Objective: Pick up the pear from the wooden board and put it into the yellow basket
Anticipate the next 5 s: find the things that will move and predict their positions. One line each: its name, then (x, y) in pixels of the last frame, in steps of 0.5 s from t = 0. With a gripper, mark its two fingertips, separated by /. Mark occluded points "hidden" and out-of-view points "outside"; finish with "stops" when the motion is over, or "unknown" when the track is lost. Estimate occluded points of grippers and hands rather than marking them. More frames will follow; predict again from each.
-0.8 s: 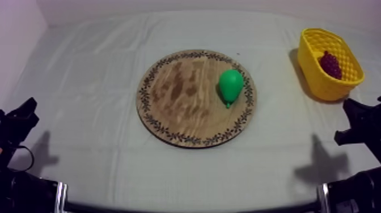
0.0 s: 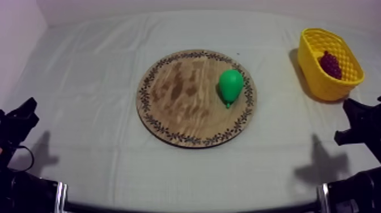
robot's right gripper: (348, 105)/(349, 104) (348, 105)/(349, 104) (348, 105)/(348, 104) (348, 92)/(348, 92) (328, 52)/(329, 51) (265, 22)/(265, 21) (236, 19)/(236, 19) (237, 45)/(237, 45) (218, 58)/(258, 44) (219, 78)/(256, 65) (215, 88)/(250, 77)

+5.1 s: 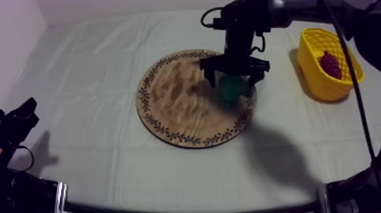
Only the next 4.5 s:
green toy pear: (231, 87) (233, 86) (281, 32) (337, 24) (343, 48) (331, 65) (323, 73) stops
robot's right gripper: (215, 88)/(250, 78) (221, 86)/(244, 79) (261, 31)/(285, 25) (328, 14)/(349, 11) (334, 51)/(353, 49) (321, 47)/(351, 45) (336, 37)/(365, 38) (350, 81)/(377, 80) (353, 102)/(357, 101) (353, 104)/(354, 104)

